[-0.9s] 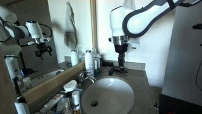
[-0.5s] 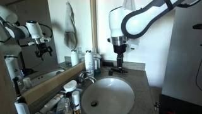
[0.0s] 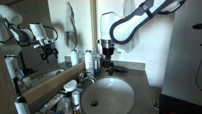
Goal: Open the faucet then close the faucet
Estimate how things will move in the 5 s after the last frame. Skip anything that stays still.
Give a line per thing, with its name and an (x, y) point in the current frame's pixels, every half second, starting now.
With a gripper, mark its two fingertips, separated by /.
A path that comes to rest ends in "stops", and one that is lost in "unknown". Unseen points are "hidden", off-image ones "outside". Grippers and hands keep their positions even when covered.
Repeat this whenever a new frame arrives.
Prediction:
gripper: (109, 64)/(107, 71) (97, 67)/(95, 74) (92, 68)/(89, 75) (91, 72)/(90, 75) (90, 73)/(89, 75) (90, 72)/(89, 74) (87, 70)/(86, 72) (86, 69)/(85, 71) stops

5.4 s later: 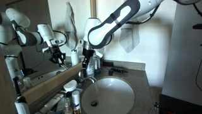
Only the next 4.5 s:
gripper: (86, 69)/(85, 71) (86, 69)/(85, 71) (86, 69)/(85, 71) (86, 69)/(85, 71) (89, 70)/(88, 72) (90, 72)/(89, 74) (91, 73)/(90, 75) (93, 70)/(90, 75) (92, 65)/(88, 71) (90, 61)/(87, 66)

